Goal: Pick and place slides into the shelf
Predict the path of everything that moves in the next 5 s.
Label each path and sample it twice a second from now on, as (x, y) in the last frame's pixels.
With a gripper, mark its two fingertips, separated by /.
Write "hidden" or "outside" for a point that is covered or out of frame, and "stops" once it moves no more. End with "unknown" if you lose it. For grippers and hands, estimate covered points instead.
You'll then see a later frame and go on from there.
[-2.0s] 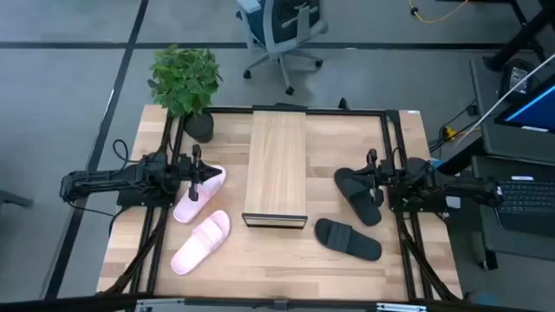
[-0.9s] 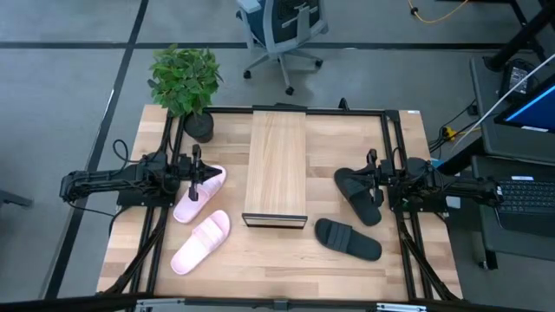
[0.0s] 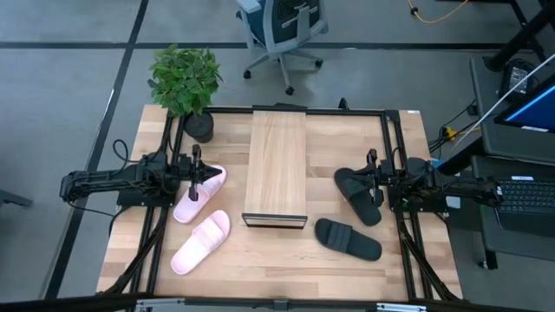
robot's right gripper: (348, 176)/(348, 175) (348, 176)/(348, 175) (348, 176)/(348, 175) (348, 176)/(348, 174) (348, 175)/(348, 174) (348, 175)/(348, 174) (347, 180)/(347, 179) (346, 178)/(346, 178) (356, 167)/(356, 167) (349, 178)/(349, 178) (355, 192)/(355, 192)

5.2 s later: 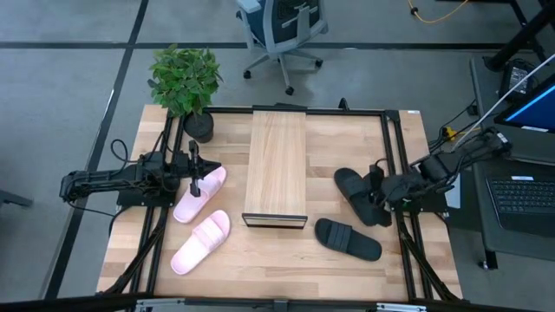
robot's right gripper: (356, 202)/(356, 202) (363, 199)/(363, 199) (364, 198)/(364, 198) (364, 198)/(365, 197) (364, 199)/(364, 198) (343, 205)/(343, 205) (347, 206)/(347, 206) (346, 203)/(346, 203) (352, 199)/(352, 199) (357, 202)/(357, 202) (351, 203)/(355, 203)

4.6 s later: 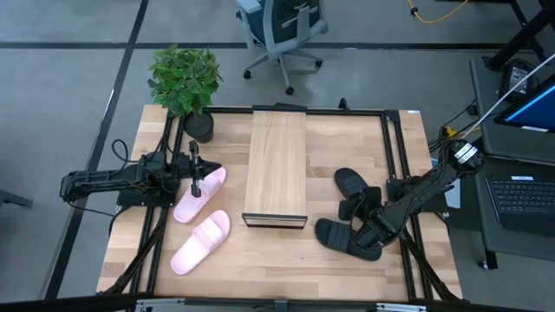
black slide sandal: (358, 196) (358, 196) (358, 196) (357, 196) (357, 196) (357, 195) (355, 191) (352, 181) (343, 163) (316, 153) (302, 140)
robot's right gripper: (356, 203)/(356, 203) (351, 203)/(355, 203) (348, 196)/(353, 196) (347, 197)/(352, 197) (346, 196)/(351, 196) (346, 196)/(347, 196) (342, 192)/(343, 192) (342, 183)/(343, 183) (334, 170)/(334, 169) (309, 165)/(310, 164) (299, 152)/(299, 151)

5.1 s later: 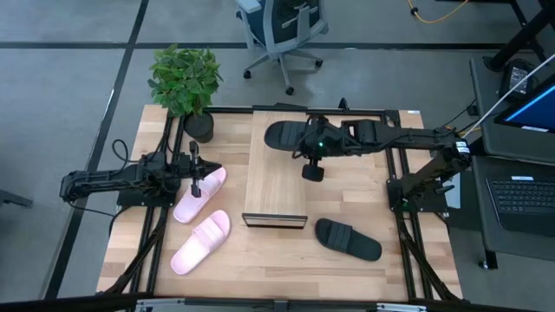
black slide sandal: (300, 138) (293, 132) (290, 122) (284, 111) (280, 102) (280, 105) (280, 109) (280, 112) (280, 117) stops
robot's right gripper: (298, 150)/(298, 149) (291, 144)/(291, 144) (289, 135)/(289, 134) (284, 124)/(283, 124) (279, 112)/(279, 112) (281, 118)/(281, 118) (279, 121)/(279, 121) (279, 125)/(279, 124) stops

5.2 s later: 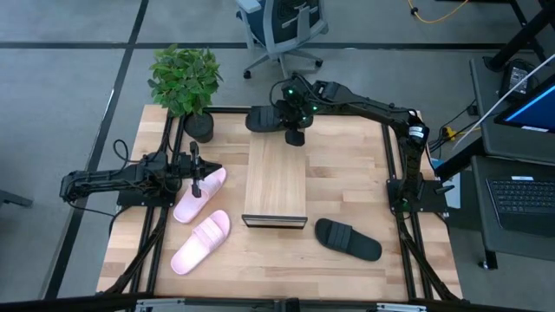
robot's right gripper: (277, 128)/(277, 128) (277, 130)/(277, 130) (276, 129)/(276, 129) (276, 130)/(276, 129) (277, 127)/(277, 126) (277, 127)/(277, 126) (278, 128)/(278, 124) (276, 129)/(276, 121) (280, 131)/(281, 124) (289, 138)/(289, 138) (292, 141)/(292, 141)

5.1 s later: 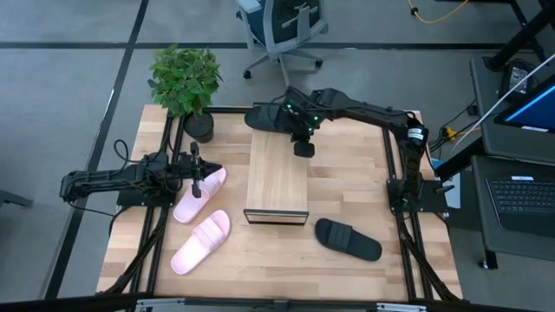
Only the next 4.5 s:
robot's right gripper: (292, 142)/(292, 142) (291, 133)/(291, 133) (292, 132)/(292, 132) (291, 136)/(291, 136) (303, 145)/(303, 145) (321, 178)/(321, 178) (334, 203)/(334, 203) (344, 227)/(344, 227) (353, 244)/(353, 244) (352, 245)/(352, 245)

